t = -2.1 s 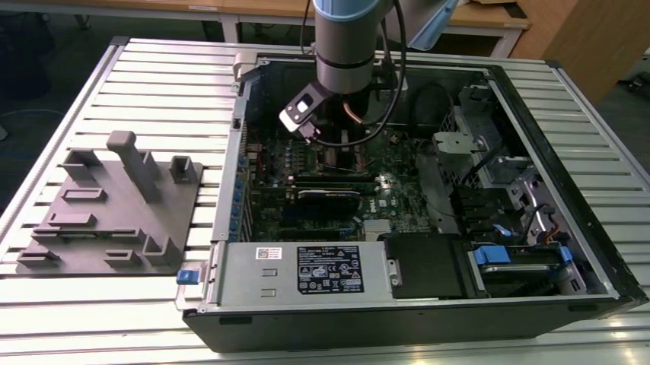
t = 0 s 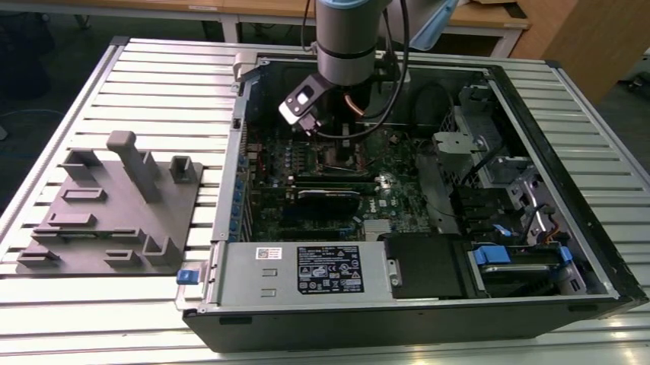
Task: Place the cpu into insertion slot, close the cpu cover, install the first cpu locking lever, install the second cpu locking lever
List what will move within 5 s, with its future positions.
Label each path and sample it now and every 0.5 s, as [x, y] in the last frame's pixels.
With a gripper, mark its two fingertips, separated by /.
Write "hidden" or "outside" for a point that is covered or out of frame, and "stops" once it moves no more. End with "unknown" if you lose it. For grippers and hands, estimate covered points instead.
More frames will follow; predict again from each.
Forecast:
gripper: [341, 168]/[340, 155] [340, 161]/[340, 158] [339, 160]/[339, 159] [339, 159]/[339, 159] [339, 160]/[339, 159] [339, 159]/[339, 159] [339, 158]/[339, 158] [339, 154]/[339, 153] [339, 153]/[339, 152] [339, 151]/[339, 151] [340, 147]/[340, 146]

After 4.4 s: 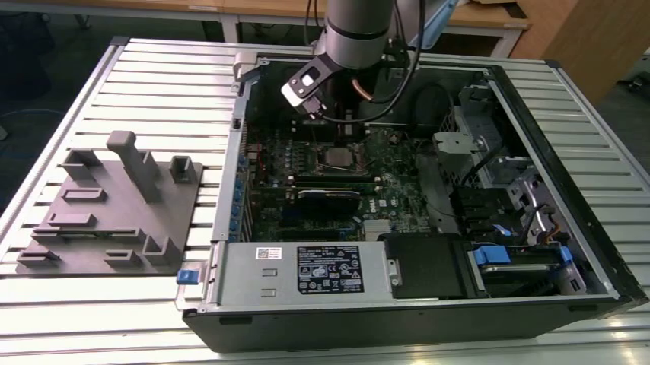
gripper: [339, 152]/[339, 152] [339, 148]/[339, 147] [340, 143]/[340, 142] [341, 140]/[341, 139] [341, 139]/[341, 139] stops

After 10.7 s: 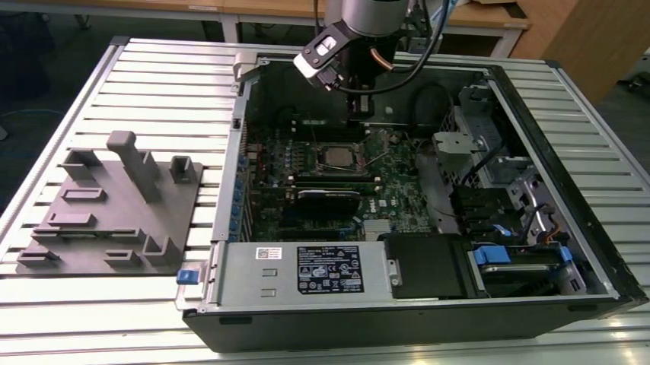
gripper: [351, 135]/[351, 135] [352, 135]/[352, 135] [355, 135]/[355, 135] [359, 135]/[359, 135] [363, 135]/[363, 135] [364, 136]/[364, 136] [366, 137]/[366, 137] [369, 138]/[369, 138] [375, 139]/[375, 139] [379, 140]/[379, 140] [383, 141]/[383, 141]

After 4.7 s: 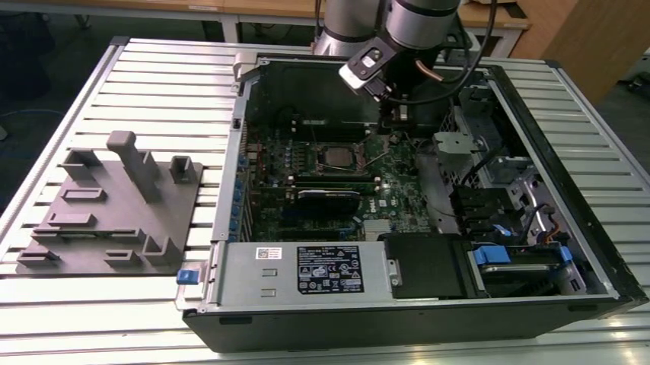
gripper: [381, 140]/[381, 140] [385, 141]/[385, 141] [389, 142]/[389, 142] [392, 143]/[392, 143] [395, 144]/[395, 144] [395, 146]/[395, 146] stops

